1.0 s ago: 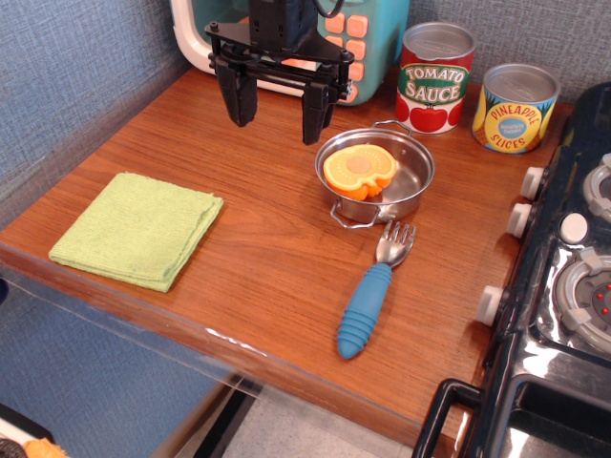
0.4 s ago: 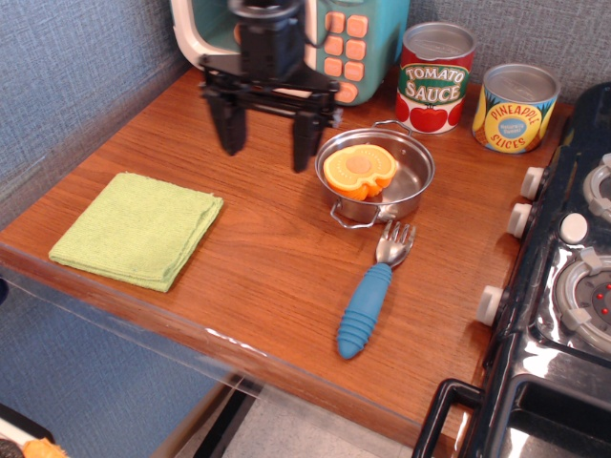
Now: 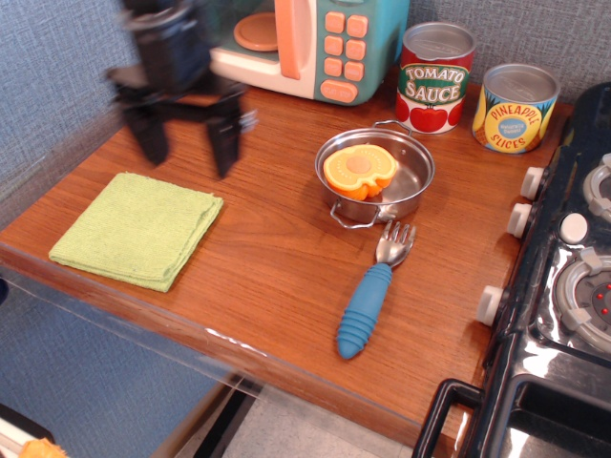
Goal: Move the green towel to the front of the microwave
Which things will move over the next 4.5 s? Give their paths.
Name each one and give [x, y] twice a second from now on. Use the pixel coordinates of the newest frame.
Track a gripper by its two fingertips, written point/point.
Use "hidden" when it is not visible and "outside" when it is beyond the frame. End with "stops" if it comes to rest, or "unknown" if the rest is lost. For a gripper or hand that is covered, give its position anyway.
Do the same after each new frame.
green towel: [137, 230] [137, 230] [137, 230] [143, 219] [155, 200] [167, 181] [213, 147] [248, 125] [293, 130] [293, 130]
black robot gripper: [158, 163]/[223, 177] [94, 209]/[153, 224] [82, 234]/[136, 249] [91, 222]/[143, 237] [106, 200]/[156, 216] [122, 179]/[170, 195] [172, 143]/[215, 160] [208, 120]/[248, 136] [261, 106]/[305, 120] [248, 52]/[296, 67]

